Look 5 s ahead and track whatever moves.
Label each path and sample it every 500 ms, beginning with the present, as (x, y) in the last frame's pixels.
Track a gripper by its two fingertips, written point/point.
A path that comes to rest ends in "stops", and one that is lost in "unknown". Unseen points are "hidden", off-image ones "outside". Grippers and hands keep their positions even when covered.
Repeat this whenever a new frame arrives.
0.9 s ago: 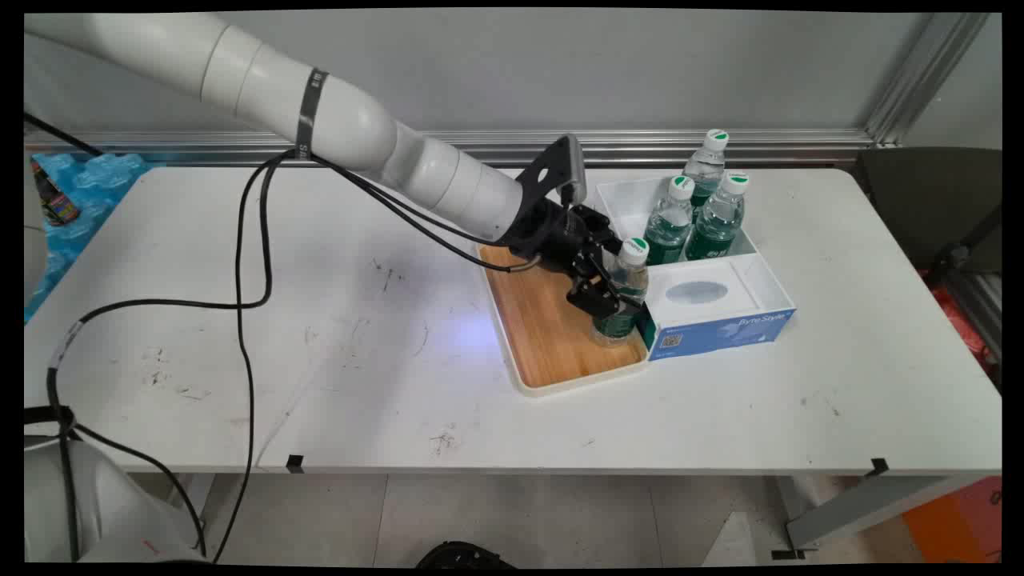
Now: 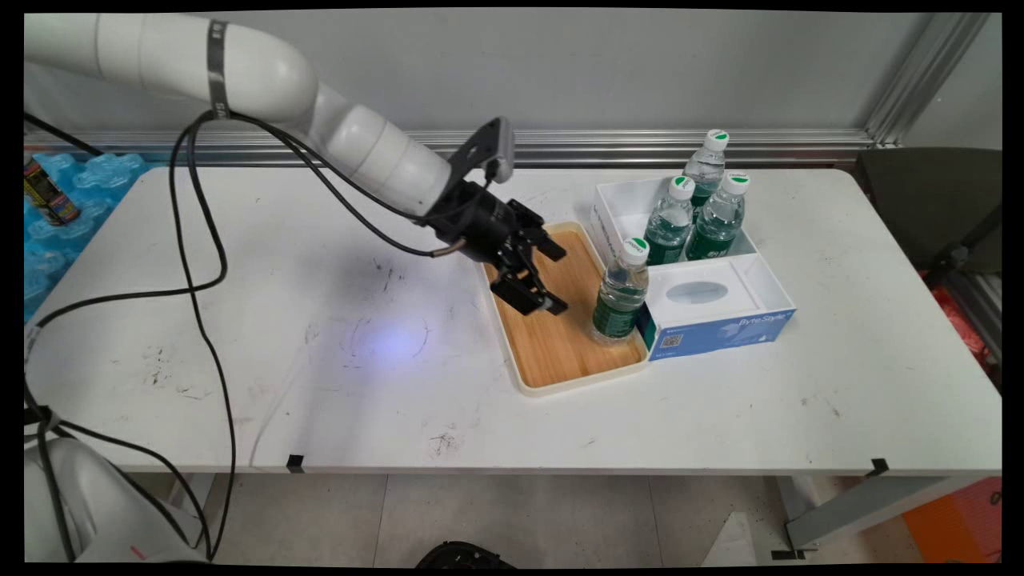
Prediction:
water bottle with green label: (667, 230) (667, 230) (667, 230) (667, 230) (667, 230) (667, 230) (667, 230) (667, 230) (667, 229) (667, 209) (660, 176)
black robot gripper: (562, 309)/(562, 254) (547, 270)/(544, 219) (578, 217)/(567, 169) (624, 190)/(610, 145) (649, 203)/(634, 159) (674, 217)/(659, 173) (680, 227)/(666, 183) (684, 236)/(672, 193) (686, 231)/(678, 203) (690, 210)/(681, 184) (684, 178)/(674, 152)

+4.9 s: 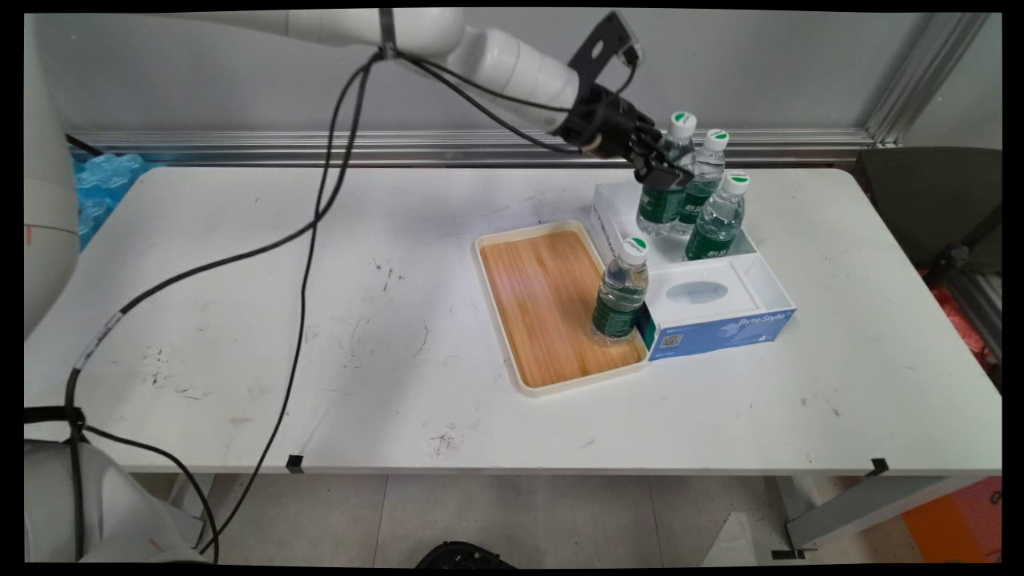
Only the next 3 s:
water bottle with green label: (666, 176) (625, 181) (573, 203) (563, 236) (558, 264) (561, 283) (564, 302)
black robot gripper: (690, 178)/(678, 152) (649, 183)/(641, 155) (594, 208)/(589, 181) (582, 243)/(577, 214) (576, 272)/(571, 241) (579, 292)/(575, 260) (583, 312)/(578, 278)

